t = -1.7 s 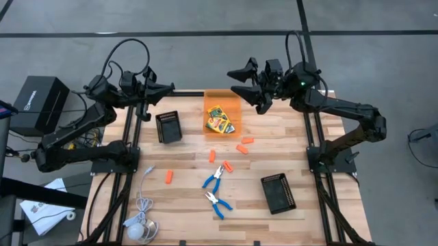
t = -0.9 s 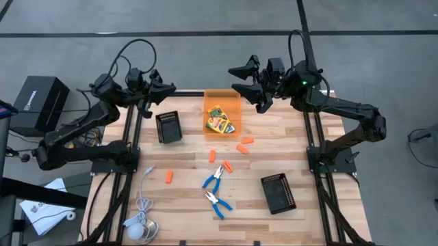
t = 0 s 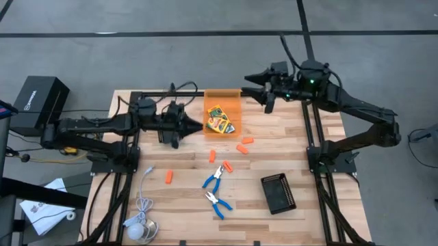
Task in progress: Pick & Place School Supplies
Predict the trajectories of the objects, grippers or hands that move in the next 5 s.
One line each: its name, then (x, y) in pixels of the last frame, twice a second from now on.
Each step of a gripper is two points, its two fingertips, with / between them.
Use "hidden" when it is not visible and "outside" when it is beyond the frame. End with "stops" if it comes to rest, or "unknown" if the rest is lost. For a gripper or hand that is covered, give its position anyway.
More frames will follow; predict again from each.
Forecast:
blue-handled pliers: (215, 179) (215, 179) (215, 179) (215, 179) (215, 179) (216, 180) (216, 180) (217, 171) (188, 135) (175, 126) (171, 126)
robot's left gripper: (203, 126)/(203, 129) (205, 147)/(206, 152) (213, 170)/(215, 173) (207, 181)/(209, 184) (208, 177)/(210, 180) (210, 181)/(212, 184) (210, 183)/(211, 184) (214, 172)/(214, 173) (185, 132)/(186, 133) (164, 129)/(166, 129) (163, 135)/(165, 135)
robot's right gripper: (242, 90)/(244, 80) (234, 123)/(237, 112) (230, 137)/(232, 128) (231, 138)/(233, 127) (231, 138)/(233, 127) (231, 136)/(233, 125) (230, 129)/(232, 118) (232, 119)/(233, 107) (233, 119)/(234, 106) (233, 119)/(233, 106) (238, 114)/(237, 101)

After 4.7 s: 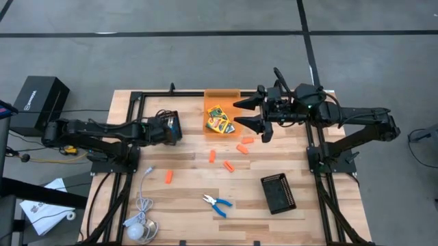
robot's left gripper: (164, 134)/(166, 134) (164, 135)/(165, 135) (163, 132)/(165, 133) (166, 133)/(167, 133) (169, 128)/(170, 128) (169, 127)/(170, 127) (169, 126)/(170, 126) (166, 122)/(167, 122) (166, 126)/(167, 126) (164, 127)/(168, 127) (172, 121)/(177, 120)
robot's right gripper: (235, 118)/(234, 105) (238, 113)/(237, 100) (238, 111)/(238, 99) (239, 110)/(238, 97) (246, 105)/(245, 92) (248, 102)/(247, 89) (248, 103)/(247, 90) stops

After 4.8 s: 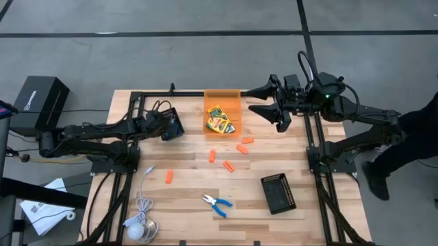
robot's left gripper: (164, 126)/(171, 126) (185, 114)/(189, 115) (197, 154)/(197, 159) (202, 174)/(199, 181) (205, 175)/(203, 181) (216, 179)/(215, 185) (219, 167)/(219, 174) (218, 167)/(218, 174) (218, 165)/(218, 172) (216, 173)/(216, 180) (227, 192)/(224, 199)
robot's right gripper: (249, 106)/(246, 93) (249, 105)/(247, 92) (243, 95)/(244, 83) (236, 80)/(238, 71) (229, 84)/(230, 74) (229, 97)/(228, 85) (233, 98)/(232, 85) (234, 97)/(232, 84) (234, 100)/(232, 87) (242, 91)/(240, 75) (247, 86)/(247, 69)

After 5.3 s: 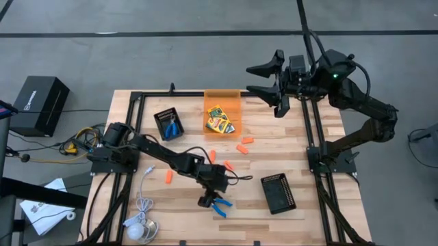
blue-handled pliers: (218, 205) (218, 205) (218, 206) (218, 206) (226, 190) (224, 153) (200, 123) (176, 118) (168, 120) stops
robot's left gripper: (224, 193)/(222, 199) (223, 196)/(221, 203) (225, 201)/(223, 209) (224, 201)/(223, 207) (231, 190)/(231, 191) (232, 144)/(233, 146) (199, 114)/(200, 114) (173, 110)/(174, 110) (163, 110)/(165, 109) (162, 113)/(163, 112) (164, 118)/(165, 117)
robot's right gripper: (247, 87)/(247, 71) (247, 88)/(246, 72) (247, 88)/(246, 72) (247, 89)/(246, 73) (248, 87)/(246, 71) (251, 90)/(249, 73) (255, 96)/(250, 78) (256, 90)/(251, 73) (258, 81)/(253, 65) (266, 72)/(259, 57) (268, 71)/(261, 56)

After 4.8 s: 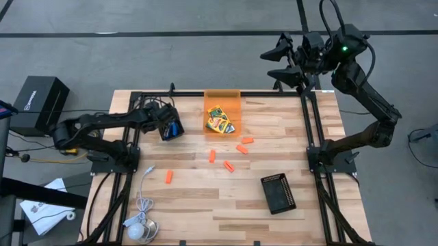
robot's left gripper: (163, 117)/(165, 116) (164, 119)/(166, 119) (162, 123)/(164, 122) (162, 123)/(166, 121) (177, 99)/(181, 98) (185, 97)/(187, 99) (200, 116)/(201, 119) (210, 130)/(211, 132) (212, 127)/(214, 130) stops
robot's right gripper: (268, 71)/(261, 57) (268, 72)/(261, 58) (269, 73)/(262, 59) (270, 71)/(263, 57) (273, 62)/(267, 47) (257, 84)/(256, 74) (252, 125)/(253, 123) (249, 143)/(249, 143) (250, 138)/(250, 138) stops

